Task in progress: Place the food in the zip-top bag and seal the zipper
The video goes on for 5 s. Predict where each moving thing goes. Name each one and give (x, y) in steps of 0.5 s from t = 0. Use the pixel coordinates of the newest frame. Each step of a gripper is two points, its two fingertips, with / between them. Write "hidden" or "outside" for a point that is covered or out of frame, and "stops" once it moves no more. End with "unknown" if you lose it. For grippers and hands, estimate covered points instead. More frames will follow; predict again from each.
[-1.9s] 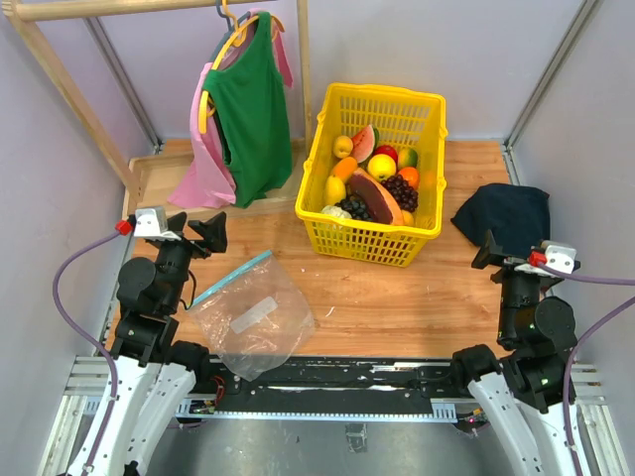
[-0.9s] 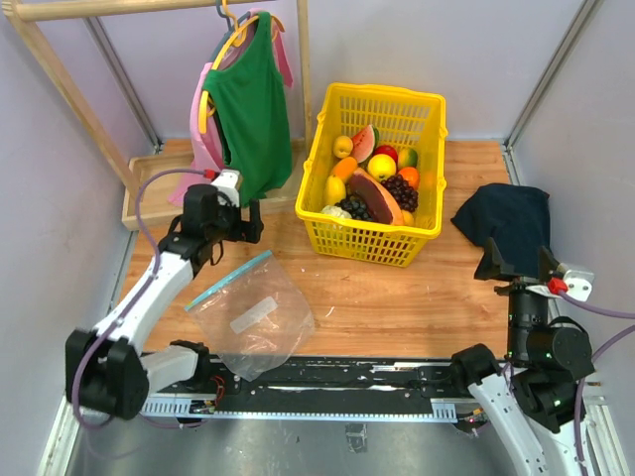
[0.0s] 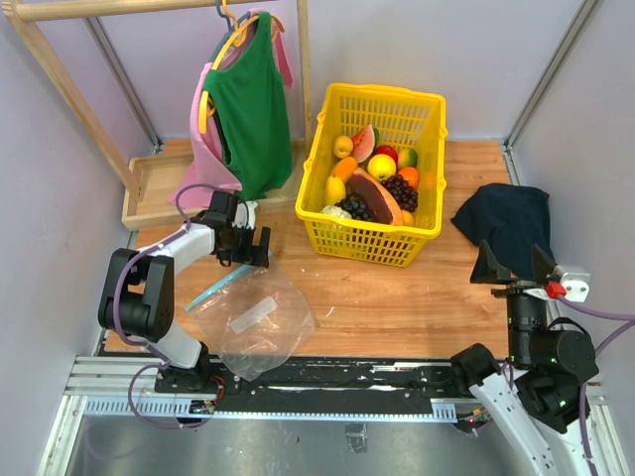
clear zip-top bag with blue zipper: (254, 316) (254, 316) (254, 317) (260, 313) (272, 292) (281, 278) (290, 273) (306, 248) (316, 248) stops
robot's left gripper: (241, 261)/(268, 265) (247, 261)/(266, 264) (251, 264)/(265, 266) (257, 263)/(259, 264) (254, 241)/(254, 241) (253, 226)/(253, 226) (272, 226)/(272, 226) (297, 219)/(297, 219) (320, 241)/(320, 241) (322, 246)/(322, 246) (325, 251)/(325, 251)
robot's right gripper: (484, 239)/(532, 242) (485, 239)/(533, 242) (487, 238)/(535, 243) (487, 239)/(534, 243) (472, 231)/(519, 233) (438, 233)/(480, 227) (402, 232)/(438, 217) (381, 218)/(413, 200) (347, 233)/(369, 213) (326, 240)/(342, 220) (330, 240)/(341, 227)

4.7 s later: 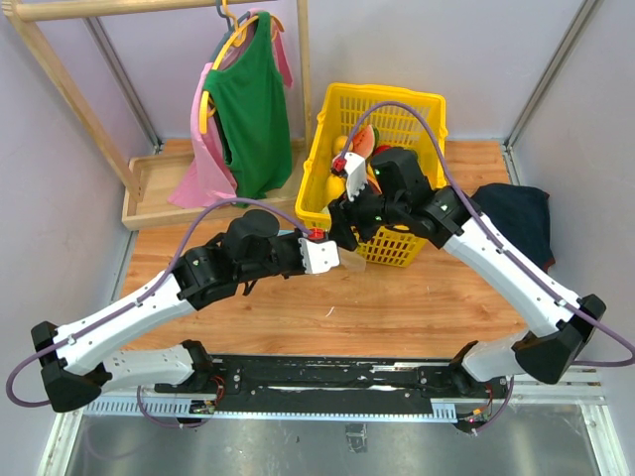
clear zip-top bag with blue zipper: (317, 248) (317, 251) (316, 245) (312, 242) (307, 244) (302, 247) (297, 248) (292, 243) (283, 250) (284, 256) (289, 255)
robot's left gripper: (323, 248)/(323, 248) (326, 255)/(326, 255) (307, 236)/(316, 255) (278, 244)/(300, 247) (283, 246)/(302, 239) (287, 244)/(305, 237) (293, 244)/(294, 244) (288, 228)/(288, 228) (279, 243)/(279, 243) (252, 241)/(252, 241) (265, 243)/(265, 243)
robot's right gripper: (328, 240)/(341, 225) (326, 245)/(333, 236) (334, 242)/(334, 242) (328, 248)/(329, 248) (321, 253)/(321, 253) (317, 258)/(318, 258) (317, 261)/(317, 260) (303, 237)/(314, 230) (304, 227)/(306, 226) (330, 244)/(330, 244) (329, 248)/(330, 248)

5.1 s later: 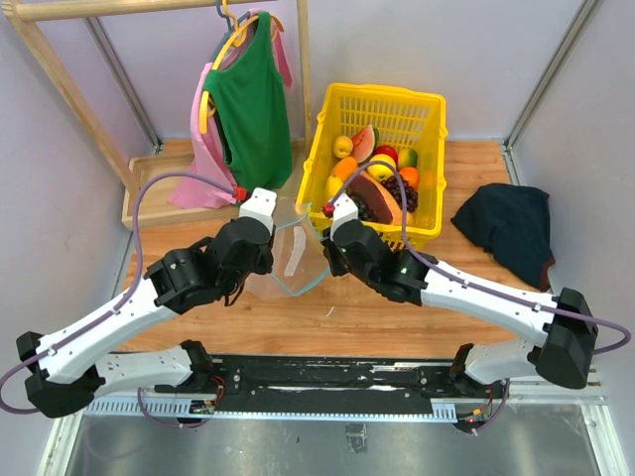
clear zip-top bag with blue zipper: (288, 252) (276, 249) (270, 247) (268, 245) (268, 244) (268, 244) (268, 243) stops
orange and dark red papaya slice: (376, 198) hidden hidden (376, 199) (374, 200) (381, 194) (388, 187) (389, 179) (394, 168) (363, 213) (328, 251)
robot's right gripper: (326, 250)/(327, 250) (314, 231)/(327, 222) (360, 197)/(382, 187) (374, 217)/(400, 203) (378, 232)/(402, 214) (395, 220)/(407, 210) (403, 213)/(407, 210) (395, 203)/(400, 200) (398, 203)/(404, 200) (376, 248)/(380, 246) (332, 287)/(336, 284)

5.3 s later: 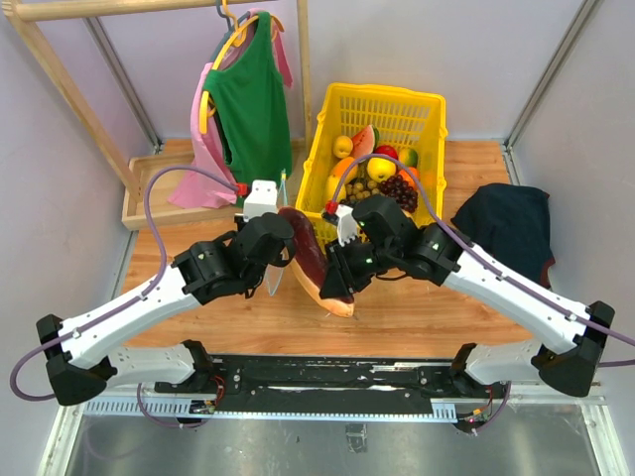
clear zip-top bag with blue zipper: (268, 238) (266, 238) (267, 240) (279, 246) (287, 244) (290, 254) (297, 277) (299, 283) (299, 277) (303, 258) (305, 261)
orange and dark red papaya slice: (313, 263) (306, 265) (299, 259) (298, 249) (298, 246) (295, 262) (291, 292) (290, 302) (292, 295) (305, 264) (306, 271)
robot's left gripper: (268, 230)/(268, 230) (262, 234)/(262, 234) (273, 245)/(273, 245) (285, 256)/(285, 256) (306, 265)/(306, 265) (306, 266)/(306, 266) (293, 266)/(293, 266) (292, 266)/(292, 266) (286, 265)/(286, 265) (278, 256)/(279, 256) (264, 250)/(283, 248)
robot's right gripper: (322, 295)/(326, 292) (314, 296)/(318, 294) (301, 289)/(305, 287) (293, 278)/(297, 277) (298, 273)/(303, 273) (294, 268)/(301, 266) (304, 273)/(316, 268) (321, 260)/(339, 252) (313, 253)/(313, 253) (322, 236)/(322, 236) (317, 239)/(317, 239)

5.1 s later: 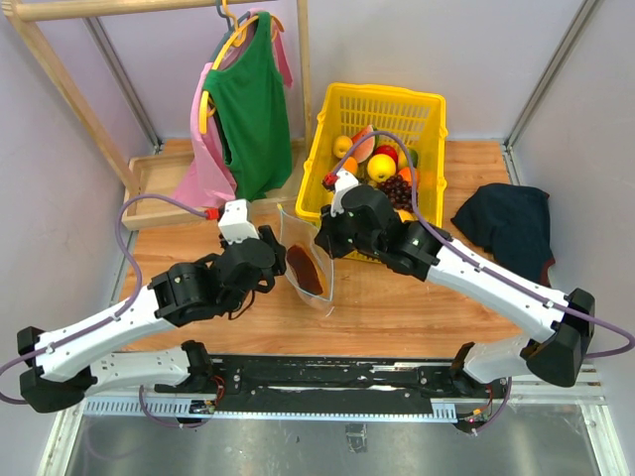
clear zip-top bag with blue zipper: (306, 262) (308, 262) (302, 262) (292, 260) (278, 262) (278, 261) (277, 261) (275, 258) (261, 251) (260, 252) (271, 254)
orange and dark red papaya slice: (307, 272) (306, 273) (294, 276) (285, 272) (277, 266) (276, 267) (278, 268) (275, 268) (261, 258) (259, 260) (270, 269)
pale green cabbage: hidden hidden hidden hidden hidden (336, 218) (336, 218) (338, 217) (351, 208) (360, 200) (347, 207)
robot's left gripper: (263, 249)/(284, 247) (275, 244)/(288, 242) (271, 233)/(271, 233) (268, 224)/(268, 224) (265, 225)/(265, 225) (267, 225)/(267, 225) (268, 226)/(268, 226) (268, 224)/(268, 224) (254, 209)/(254, 209) (256, 223)/(256, 223) (271, 218)/(271, 218)
robot's right gripper: (316, 239)/(317, 239) (310, 243)/(310, 243) (321, 239)/(321, 239) (317, 236)/(325, 232) (333, 204)/(350, 194) (332, 215)/(350, 207) (323, 219)/(342, 209) (332, 216)/(333, 215) (353, 199)/(354, 198) (368, 189)/(370, 189) (353, 200)/(355, 200)

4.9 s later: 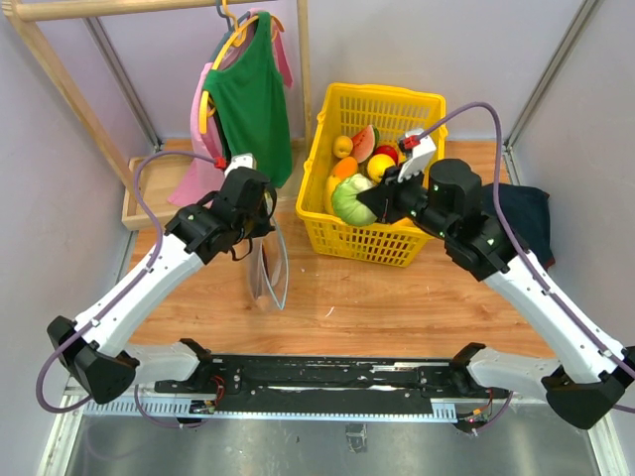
clear zip-top bag with blue zipper: (267, 256) (285, 250) (286, 253) (292, 255) (299, 257) (305, 257) (310, 265) (310, 265) (309, 266) (309, 268) (315, 269)
orange and dark red papaya slice: (265, 272) (286, 261) (285, 264) (289, 267) (294, 270) (297, 272) (303, 279) (303, 280) (303, 281) (303, 281) (317, 281)
pale green cabbage: (356, 200) (317, 231) (307, 241) (307, 252) (312, 254) (316, 254) (310, 256) (305, 258) (300, 260) (297, 262) (309, 260)
robot's left gripper: (267, 220)/(267, 220) (283, 214)/(283, 214) (275, 220)/(275, 220) (280, 217)/(280, 217) (285, 220)/(285, 220) (289, 224)/(289, 224) (296, 229)/(296, 229) (294, 231)/(294, 231) (291, 233)/(291, 233) (286, 233)/(286, 233) (278, 236)/(278, 236)
robot's right gripper: (361, 194)/(364, 193) (320, 225)/(322, 224) (312, 232)/(314, 231) (311, 247)/(313, 245) (319, 244)/(321, 243) (321, 246)/(323, 245) (312, 247)/(314, 246) (301, 248)/(321, 237) (322, 249)/(345, 237) (334, 263)/(337, 261) (326, 244)/(326, 243)

